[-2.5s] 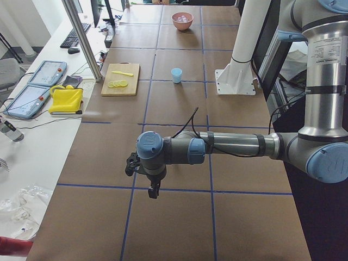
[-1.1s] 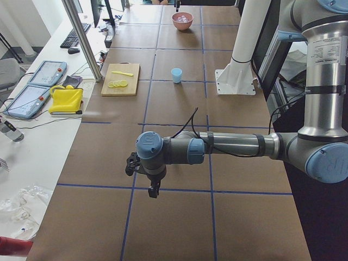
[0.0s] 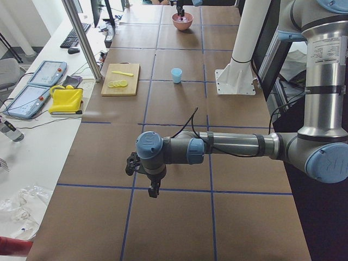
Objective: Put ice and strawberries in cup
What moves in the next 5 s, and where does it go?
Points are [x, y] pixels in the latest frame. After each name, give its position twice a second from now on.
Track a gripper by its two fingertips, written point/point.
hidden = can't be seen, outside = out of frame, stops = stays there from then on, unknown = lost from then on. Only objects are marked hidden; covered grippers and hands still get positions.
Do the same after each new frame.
clear ice cube: [181, 20] [178, 19] [176, 17] [174, 16] [173, 28] [171, 40] [172, 51] [174, 62] [176, 70] hidden hidden
right gripper: [182, 20]/[180, 19] [179, 19]/[178, 18] [177, 18]/[176, 17] [175, 17]/[174, 16] [173, 29]/[172, 27] [171, 41]/[171, 39] [172, 52]/[172, 51] [174, 63]/[174, 61] [175, 70]/[175, 68] [173, 64]/[173, 62] [170, 58]/[171, 57]

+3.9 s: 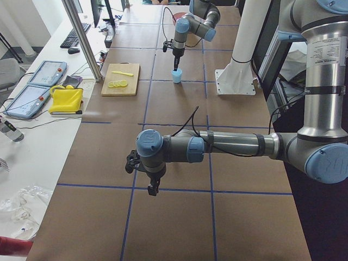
right gripper: [176, 71]/[176, 70] [173, 65]/[173, 64] [171, 60]/[171, 58] [171, 45]/[171, 44] [174, 23]/[173, 21] [179, 15]/[174, 12] [184, 11]/[176, 7] [187, 14]/[178, 12] [189, 17]/[179, 16] [189, 18]/[179, 17] [188, 19]/[180, 18]

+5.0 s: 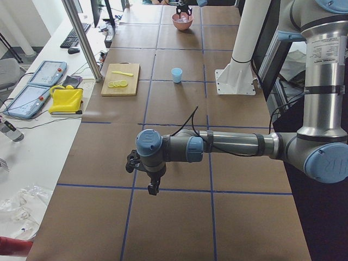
clear ice cube: [184, 19] [184, 19] [184, 19] [183, 18] [182, 16] [181, 14] [176, 16] [171, 19] [173, 35] [174, 51] [175, 64]
right gripper: [188, 19]/[180, 18] [187, 19]/[181, 19] [186, 19]/[182, 19] [185, 19]/[182, 18] [183, 17]/[181, 16] [182, 15]/[180, 14] [176, 17]/[176, 16] [171, 20]/[171, 18] [173, 36]/[173, 34] [174, 52]/[174, 50] [175, 65]/[175, 63]

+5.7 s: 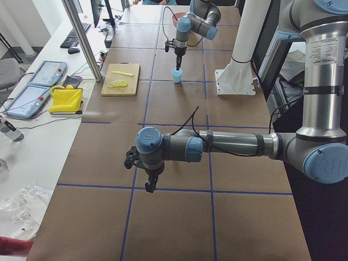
right gripper: [178, 71]/[178, 70] [177, 56]/[177, 54] [176, 41]/[176, 39] [175, 25]/[175, 23] [180, 20]/[179, 17] [185, 17]/[183, 14] [186, 18]/[182, 14] [187, 18]/[182, 15] [186, 18]/[182, 15] [185, 18]/[183, 16] [180, 16]/[178, 15]

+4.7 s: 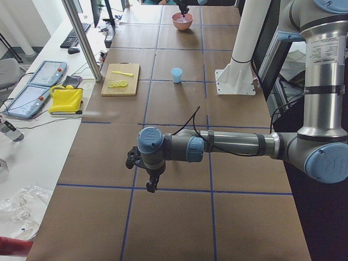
clear ice cube: [184, 17] [175, 15] [171, 23] [170, 38] [172, 53] [175, 66] [176, 70] hidden hidden hidden hidden
left gripper: [151, 192]/[152, 188] [151, 192]/[152, 187] [150, 192]/[152, 187] [150, 191]/[151, 186] [150, 191]/[151, 186] [150, 191]/[151, 186] [150, 191]/[151, 186] [150, 191]/[151, 186] [147, 188]/[149, 183] [141, 182]/[143, 177] [135, 176]/[138, 171]
right gripper: [185, 17]/[183, 16] [176, 15]/[175, 14] [172, 24]/[171, 23] [171, 39]/[170, 37] [172, 54]/[172, 53] [175, 67]/[175, 65] [176, 71]/[176, 69] [175, 71]/[175, 70] [170, 60]/[170, 58] [163, 39]/[164, 37] [157, 18]/[157, 16]

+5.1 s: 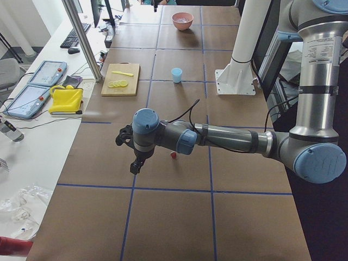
red strawberry: [173, 155] [173, 155] [173, 155] [173, 155] [173, 155] [173, 155] [173, 155] [173, 155] [173, 144] [171, 120] [170, 97]
left gripper: [133, 174]/[136, 170] [132, 172]/[135, 167] [136, 166]/[140, 162] [147, 162]/[150, 158] [160, 159]/[162, 155] [169, 157]/[171, 152] [171, 157]/[172, 153] [172, 158]/[173, 154] [172, 147]/[173, 143] [171, 123]/[171, 120] [170, 99]/[169, 97]

